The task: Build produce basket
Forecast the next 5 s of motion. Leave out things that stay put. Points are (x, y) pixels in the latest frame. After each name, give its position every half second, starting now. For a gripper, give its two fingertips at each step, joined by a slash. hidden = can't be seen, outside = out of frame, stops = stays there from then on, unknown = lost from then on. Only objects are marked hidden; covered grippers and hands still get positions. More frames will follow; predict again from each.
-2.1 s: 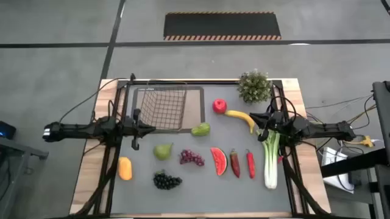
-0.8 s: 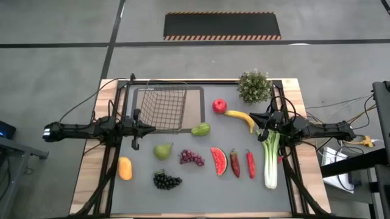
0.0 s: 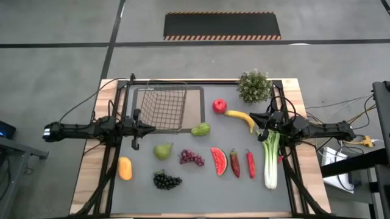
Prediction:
robot's left gripper: (157, 130)/(157, 130) (157, 130)/(157, 130) (157, 130)/(157, 130) (157, 130)/(157, 130) (157, 130)/(157, 130) (155, 126)/(155, 126) (149, 113)/(149, 113) (165, 114)/(165, 114) (169, 143)/(169, 143) (167, 153)/(167, 153) (161, 149)/(168, 155)

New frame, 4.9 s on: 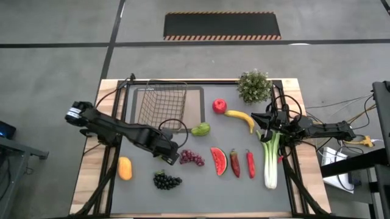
green pear: (162, 151) (162, 151) (162, 151) (162, 151) (162, 154) hidden hidden hidden (177, 153) (168, 118) (167, 108)
robot's left gripper: (162, 149)/(168, 154) (157, 147)/(166, 155) (158, 145)/(167, 153) (157, 146)/(165, 153) (160, 148)/(165, 152) (165, 150)/(172, 159) (158, 145)/(163, 159) (158, 147)/(163, 158) (173, 146)/(176, 159) (159, 110)/(171, 118) (161, 105)/(173, 111)

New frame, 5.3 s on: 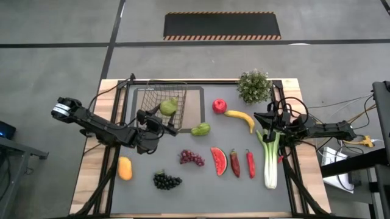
green pear: (169, 107) (176, 111) (180, 119) (176, 121) (174, 121) (172, 119) (171, 117) (170, 116) (170, 116) (170, 115) (173, 109)
robot's left gripper: (161, 105)/(173, 111) (178, 111)/(185, 123) (176, 114)/(180, 128) (171, 115)/(175, 129) (170, 113)/(175, 126) (167, 113)/(172, 126) (165, 110)/(171, 123) (165, 109)/(171, 122) (165, 109)/(171, 122) (164, 108)/(171, 121) (160, 103)/(170, 118)
robot's right gripper: (251, 116)/(251, 116) (251, 115)/(251, 114) (244, 109)/(244, 109) (226, 107)/(227, 103) (211, 107)/(214, 97) (198, 116)/(199, 104) (181, 120)/(182, 109) (173, 119)/(174, 109) (173, 117)/(174, 111) (174, 115)/(174, 112) (176, 113)/(176, 109)

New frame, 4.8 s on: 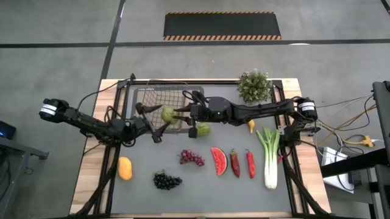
green pear: (170, 115) (177, 101) (171, 99) (169, 97) (171, 98) (171, 99) (172, 101) stops
robot's left gripper: (162, 105)/(171, 120) (157, 101)/(167, 115) (156, 103)/(164, 118) (153, 100)/(160, 117) (152, 101)/(160, 117) (152, 101)/(160, 117) (156, 104)/(162, 120) (174, 116)/(179, 133) (181, 157)/(184, 173) (171, 179)/(174, 196) (165, 174)/(167, 190)
robot's right gripper: (174, 116)/(174, 112) (179, 98)/(179, 95) (171, 93)/(172, 91) (167, 93)/(168, 91) (168, 94)/(170, 91) (169, 96)/(171, 91) (172, 93)/(175, 85) (191, 103)/(192, 94) (201, 118)/(200, 108) (207, 116)/(207, 106) (210, 121)/(210, 111)

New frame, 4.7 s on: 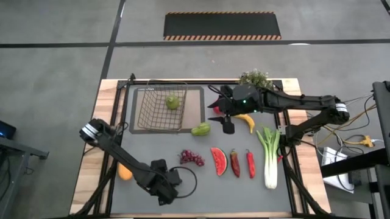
black grape bunch: (166, 181) (166, 181) hidden hidden (185, 149) (173, 125) (161, 100) (161, 102) (161, 103) hidden (161, 102)
robot's left gripper: (165, 175)/(168, 191) (165, 175)/(167, 189) (168, 184)/(168, 187) (178, 177)/(178, 177) (181, 146)/(181, 146) (166, 97)/(166, 97) (162, 92)/(162, 92) (160, 90)/(163, 92) (163, 91)/(167, 95) (183, 117)/(186, 123) (192, 134)/(193, 141)
robot's right gripper: (209, 118)/(208, 108) (213, 124)/(213, 114) (220, 139)/(218, 129) (223, 143)/(221, 134) (232, 139)/(231, 133) (234, 137)/(233, 134) (234, 137)/(233, 135) (234, 137)/(233, 135) (233, 137)/(233, 135) (233, 137)/(232, 135) (232, 136)/(232, 129)

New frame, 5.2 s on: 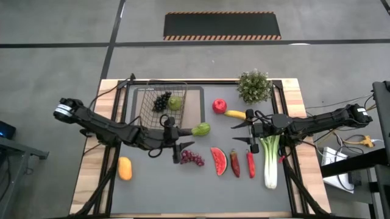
green ridged chayote: (201, 130) (201, 130) (201, 130) (201, 130) (201, 130) (201, 130) (201, 129) (202, 129) (206, 131) (212, 132) (214, 133)
robot's left gripper: (192, 134)/(194, 141) (193, 133)/(194, 140) (187, 124)/(189, 132) (177, 120)/(179, 128) (174, 117)/(177, 124) (175, 117)/(177, 124) (175, 117)/(178, 124) (175, 117)/(178, 124) (177, 115)/(180, 123) (181, 118)/(183, 125) (184, 121)/(186, 128)
robot's right gripper: (233, 137)/(231, 129) (230, 133)/(230, 124) (212, 130)/(213, 121) (205, 130)/(205, 123) (202, 129)/(202, 118) (204, 137)/(202, 125) (203, 135)/(201, 125) (203, 132)/(203, 128) (209, 132)/(208, 130) (208, 131)/(208, 131) (213, 133)/(212, 128)

